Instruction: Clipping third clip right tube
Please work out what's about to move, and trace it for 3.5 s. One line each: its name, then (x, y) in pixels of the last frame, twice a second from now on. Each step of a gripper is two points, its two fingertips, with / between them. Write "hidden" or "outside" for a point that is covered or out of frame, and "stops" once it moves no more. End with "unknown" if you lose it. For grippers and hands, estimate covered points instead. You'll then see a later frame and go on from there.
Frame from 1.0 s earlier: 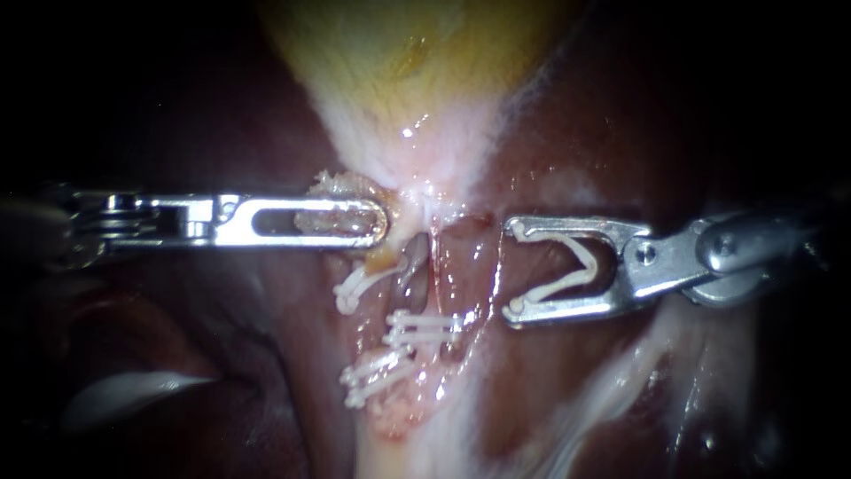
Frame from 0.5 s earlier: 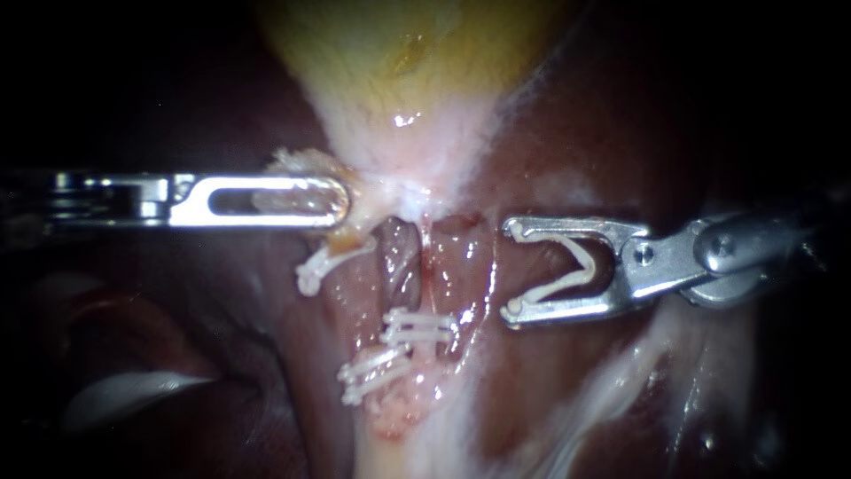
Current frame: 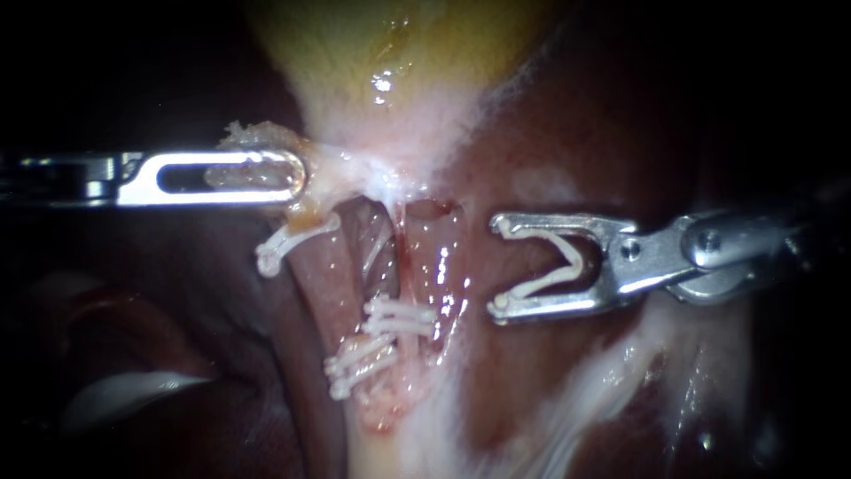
white surgical clip: (540, 262) (485, 267) (446, 261) (409, 268) (407, 270) (407, 267) (410, 259) (412, 259)
left gripper: (304, 177)/(299, 173) (311, 185)/(306, 180) (317, 190)/(311, 185) (317, 190)/(311, 185) (312, 191)/(306, 186) stops
right gripper: (493, 222)/(491, 310) (446, 233)/(436, 305) (413, 231)/(398, 294) (370, 241)/(363, 304) (361, 245)/(360, 306) (358, 248)/(359, 293) (358, 250)/(359, 270) (360, 250)/(361, 270)

